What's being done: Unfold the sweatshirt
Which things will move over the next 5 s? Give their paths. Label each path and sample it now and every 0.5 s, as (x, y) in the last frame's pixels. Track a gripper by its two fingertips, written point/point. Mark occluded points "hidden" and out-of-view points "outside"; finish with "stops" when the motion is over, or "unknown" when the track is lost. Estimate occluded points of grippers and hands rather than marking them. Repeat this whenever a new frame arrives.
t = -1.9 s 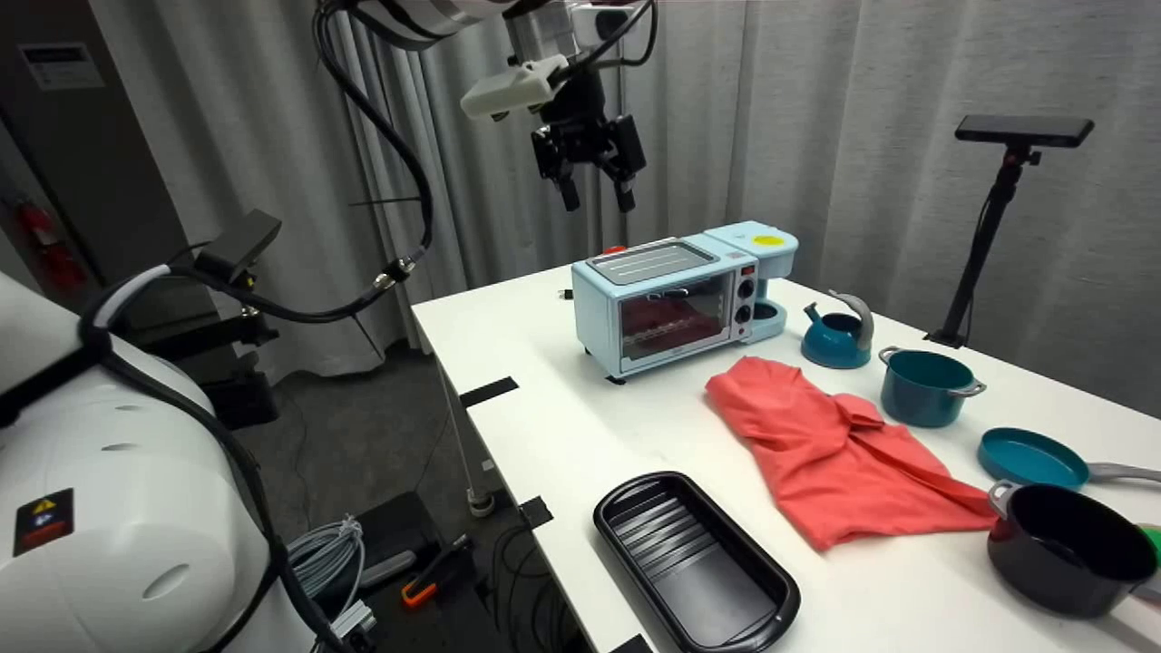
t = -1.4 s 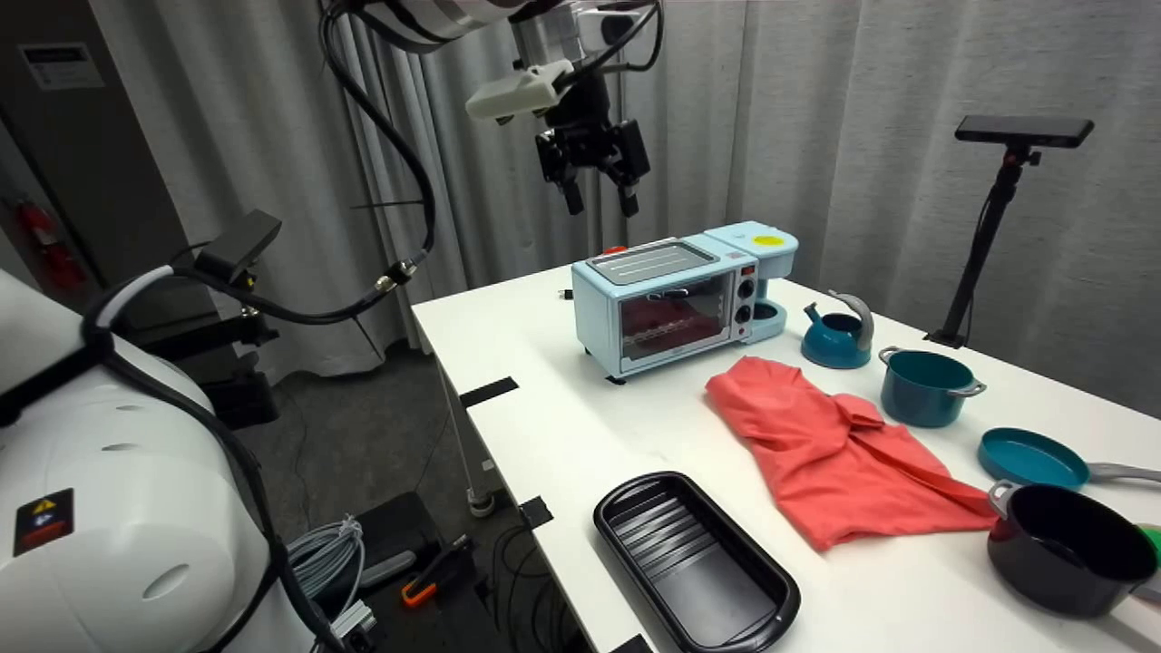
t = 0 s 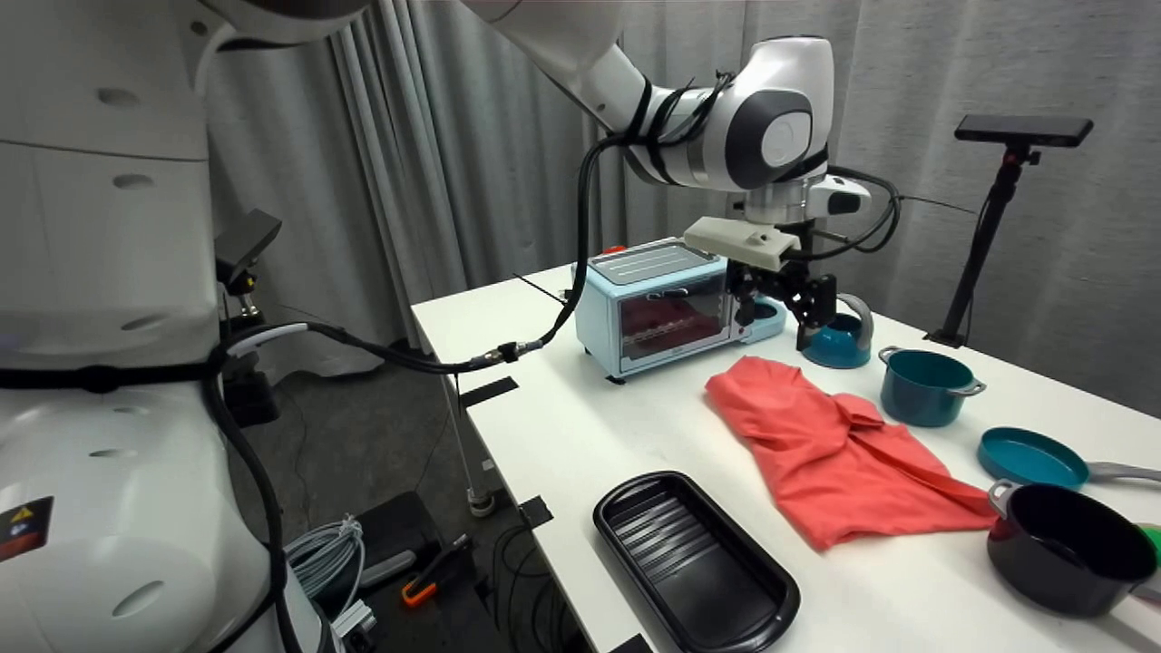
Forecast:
red sweatshirt: (836, 457) (836, 457) (836, 457) (836, 457) (836, 457) (836, 457) (836, 455) (816, 424) (753, 398) (731, 415) (731, 415)
gripper: (803, 347)/(751, 326) (808, 354)/(755, 331) (830, 407)/(780, 380) (846, 417)/(800, 390) (844, 417)/(803, 388) (830, 410)/(811, 394) (820, 398)/(819, 396) (782, 331)/(780, 329) (680, 297)/(678, 296) (637, 335)/(612, 321) (715, 364)/(666, 339)

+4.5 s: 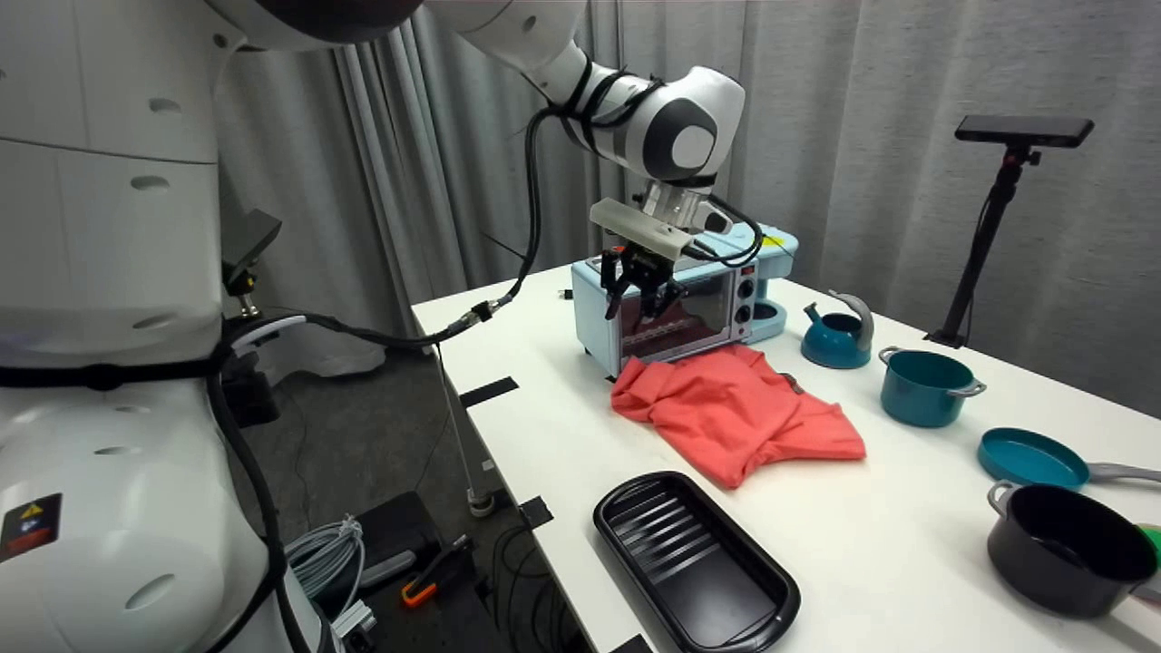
red sweatshirt: (731, 415) (731, 415) (731, 415) (731, 415) (731, 415) (732, 415) (733, 414) (734, 413) (723, 403) (690, 437) (666, 466)
gripper: (636, 333)/(614, 320) (709, 361)/(660, 336) (772, 418)/(726, 389) (796, 441)/(754, 411) (791, 438)/(764, 418) (783, 421)/(780, 419) (788, 409)/(787, 408) (750, 345)/(748, 344) (650, 343)/(648, 342) (579, 404)/(575, 400) (625, 455)/(578, 428)

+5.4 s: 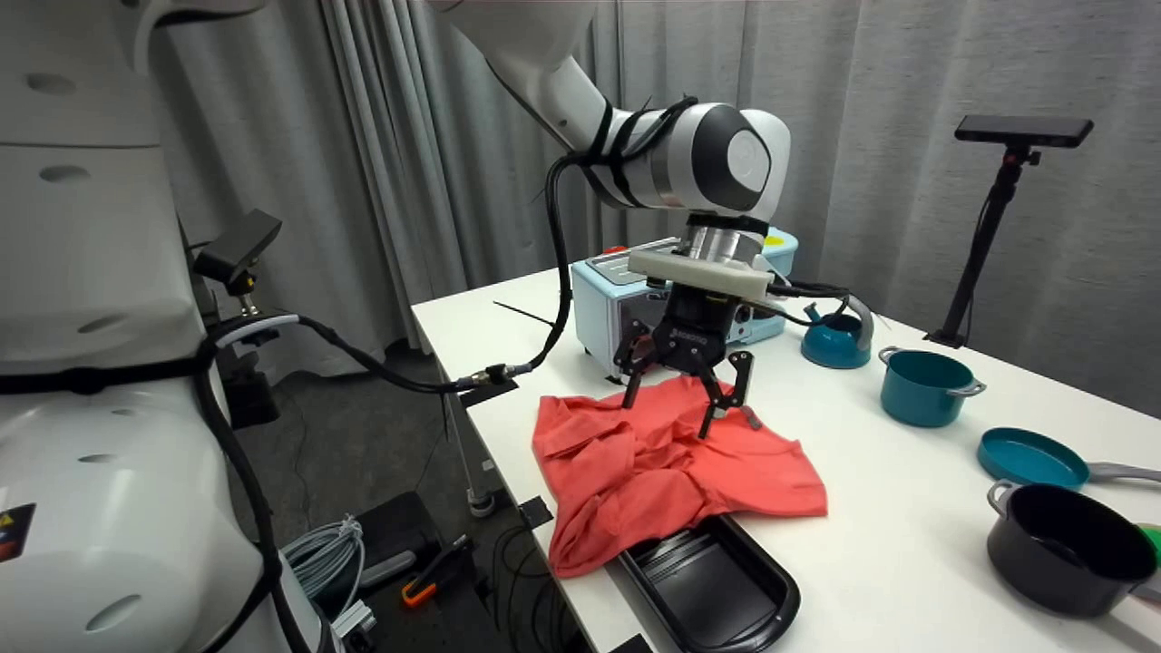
red sweatshirt: (666, 466) (666, 466) (666, 467) (672, 471) (717, 483) (756, 481) (795, 481) (811, 479) stops
gripper: (702, 437)/(632, 411) (720, 432)/(666, 409) (725, 446)/(686, 420) (738, 478)/(706, 449) (783, 505)/(753, 472) (830, 511)/(801, 477) (868, 507)/(839, 472) (922, 480)/(888, 446) (911, 410)/(877, 381) (824, 387)/(798, 359) (730, 390)/(710, 363)

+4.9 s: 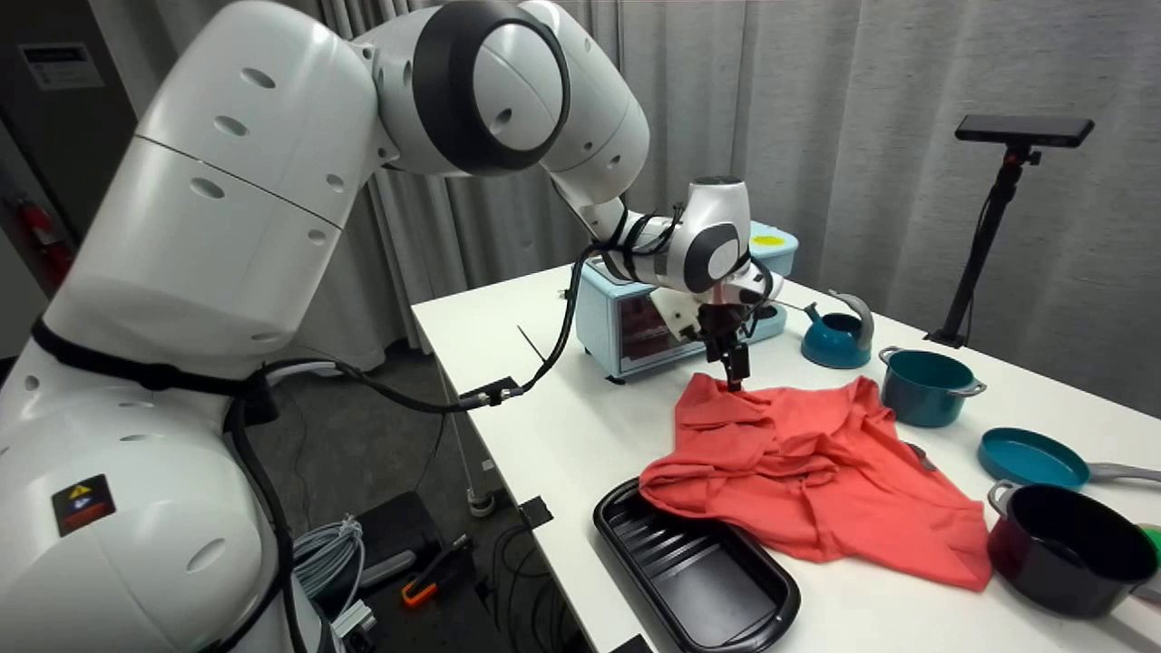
gripper: (734, 389)/(714, 362) (741, 403)/(720, 375) (732, 416)/(713, 392) (713, 425)/(706, 417) (697, 404)/(696, 403) (654, 359)/(653, 358) (632, 364)/(627, 357) (652, 374)/(632, 351) (672, 397)/(647, 368) (665, 436)/(640, 403) (691, 481)/(662, 444)

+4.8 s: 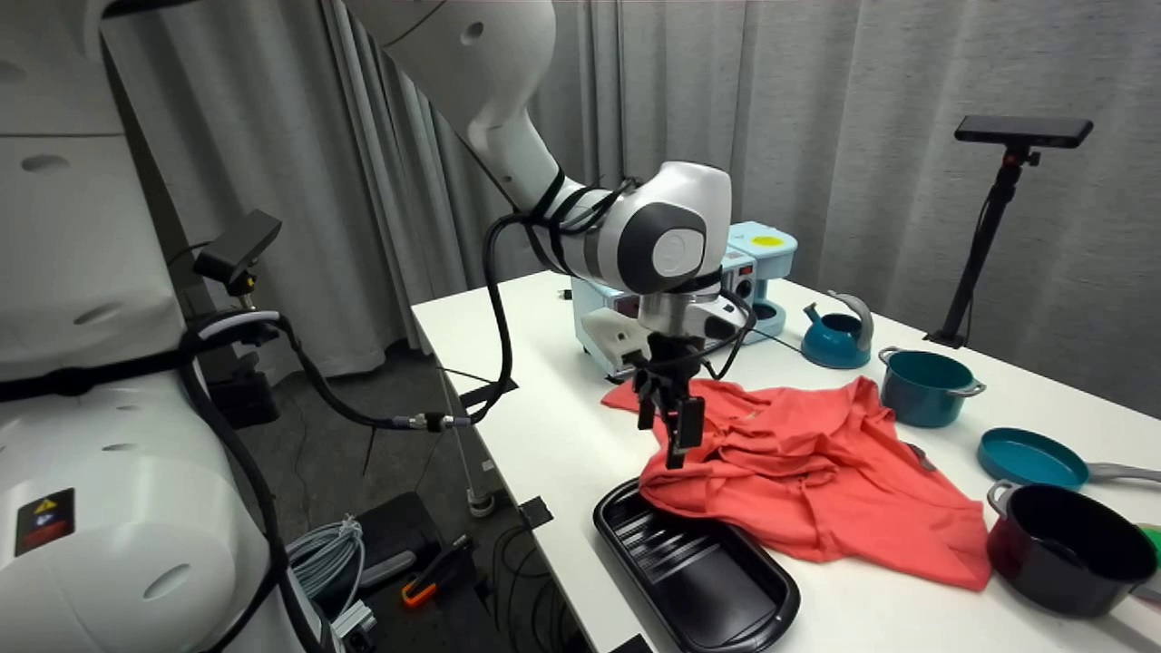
red sweatshirt: (804, 472) (804, 472) (804, 472) (805, 471) (799, 470) (786, 470) (754, 475) (722, 483) stops
gripper: (674, 465)/(647, 429) (710, 490)/(679, 451) (710, 491)/(687, 460) (702, 474)/(697, 467) (687, 419)/(685, 417) (608, 379)/(606, 377) (555, 420)/(551, 417) (573, 460)/(533, 435) (684, 424)/(618, 399) (776, 364)/(708, 351) (806, 311)/(740, 301)

